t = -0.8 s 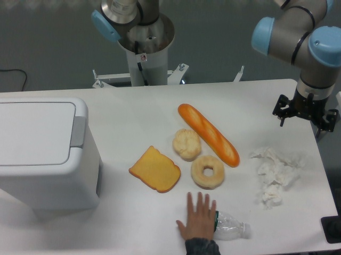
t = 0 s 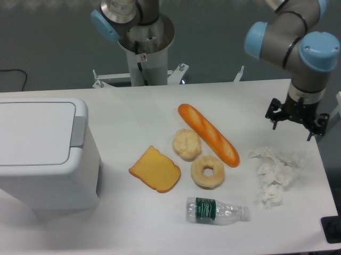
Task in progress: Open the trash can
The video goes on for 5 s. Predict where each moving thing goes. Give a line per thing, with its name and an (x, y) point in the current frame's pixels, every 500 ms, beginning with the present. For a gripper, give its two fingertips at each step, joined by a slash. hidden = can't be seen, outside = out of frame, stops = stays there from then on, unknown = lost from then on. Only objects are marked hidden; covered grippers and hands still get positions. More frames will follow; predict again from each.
gripper: (306, 141)/(275, 130) (287, 137)/(256, 128) (242, 132)/(207, 131) (165, 133)/(163, 133) (115, 129)/(114, 129) (89, 132)/(88, 132) (86, 134)/(85, 134) (85, 133)/(83, 132) (177, 136)/(139, 135) (287, 132)/(252, 128) (296, 135)/(267, 124)

